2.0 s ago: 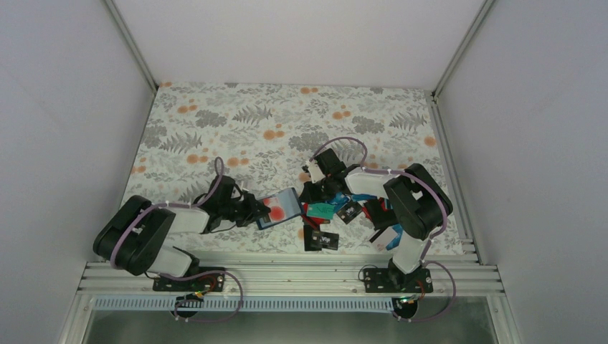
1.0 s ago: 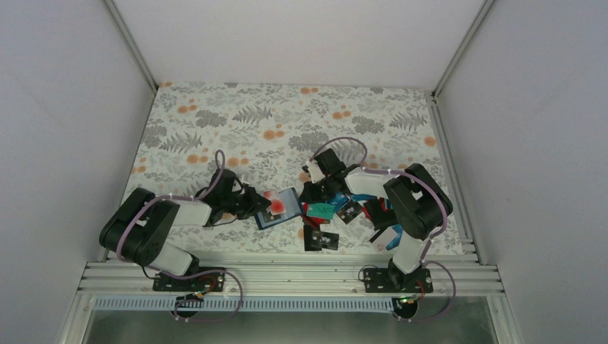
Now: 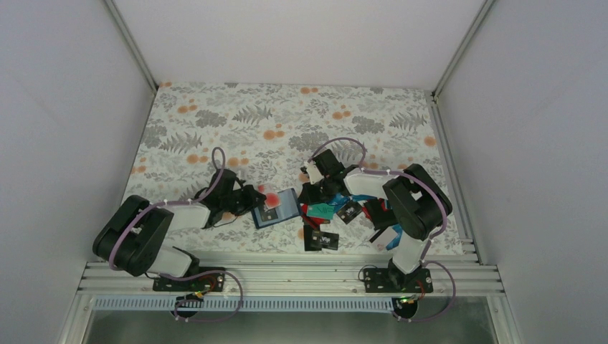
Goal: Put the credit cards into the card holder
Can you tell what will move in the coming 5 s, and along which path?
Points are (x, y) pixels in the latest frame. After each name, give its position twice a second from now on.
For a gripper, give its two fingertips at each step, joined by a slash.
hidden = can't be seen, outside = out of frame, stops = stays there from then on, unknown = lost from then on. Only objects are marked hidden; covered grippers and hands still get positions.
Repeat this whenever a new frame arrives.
white card with red circles: (268, 198) (271, 201) (275, 206) (278, 206) (282, 206) stops
robot's left gripper: (265, 198)/(265, 198) (268, 202)/(268, 202) (272, 207)/(273, 207) (275, 208)/(275, 208) (279, 207)/(279, 207) (282, 206)/(282, 206) (283, 206)/(287, 203) (272, 207)/(288, 198) (247, 219)/(270, 209) (251, 219)/(272, 209) (251, 215)/(273, 206)

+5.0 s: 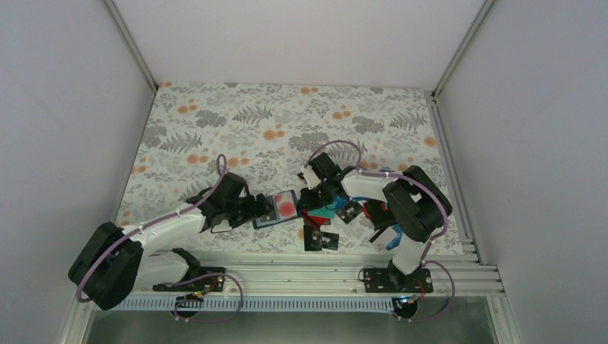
dark blue card holder: (276, 209) (279, 204) (283, 203) (287, 202) stops
robot's left gripper: (251, 217)/(272, 207) (258, 201)/(279, 193) (277, 199)/(297, 193) (287, 198)/(294, 195) (292, 200)/(292, 200) (291, 201)/(291, 201) (291, 201)/(291, 201) (291, 201)/(292, 201) (289, 197)/(290, 197) stops
robot's right gripper: (298, 207)/(299, 207) (298, 207)/(299, 207) (297, 207)/(298, 207) (305, 198)/(309, 197) (309, 196)/(316, 195) (311, 199)/(314, 199) (309, 201)/(310, 200) (296, 202)/(297, 202) (294, 204)/(294, 204) (293, 202)/(294, 202) (291, 199)/(291, 199)

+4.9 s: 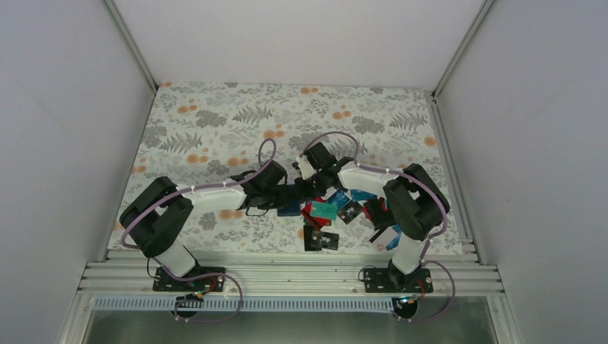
robot's left gripper: (287, 200)/(287, 200) (287, 200)/(287, 200) (287, 200)/(288, 200) (287, 200)/(288, 200) (287, 200)/(288, 200) (287, 200)/(288, 200) (287, 200)/(288, 200) (287, 201)/(287, 201) (288, 203)/(289, 203) (274, 189)/(274, 189) (273, 194)/(274, 194)
robot's right gripper: (291, 198)/(292, 198) (292, 199)/(294, 199) (297, 197)/(310, 194) (297, 199)/(306, 196) (301, 195)/(304, 194) (301, 195)/(302, 195) (293, 197)/(294, 196) (292, 198)/(293, 197) (289, 197)/(290, 197) (285, 195)/(286, 195) (284, 195)/(285, 195)

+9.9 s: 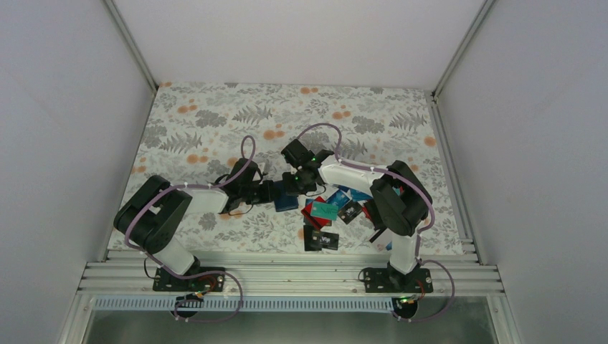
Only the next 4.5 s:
robot's left gripper: (280, 193)/(280, 193) (280, 193)/(280, 193) (280, 193)/(280, 193) (280, 193)/(280, 193) (280, 193)/(280, 193) (279, 193)/(280, 193) (277, 194)/(277, 194) (273, 188)/(274, 187) (250, 158)/(270, 158) (194, 140)/(222, 138)
robot's right gripper: (289, 190)/(290, 190) (288, 190)/(289, 190) (287, 190)/(288, 190) (284, 191)/(285, 191) (284, 194)/(285, 194) (283, 195)/(284, 195) (282, 196)/(282, 196) (280, 189)/(290, 191) (288, 148)/(312, 146) (368, 132)/(400, 139)

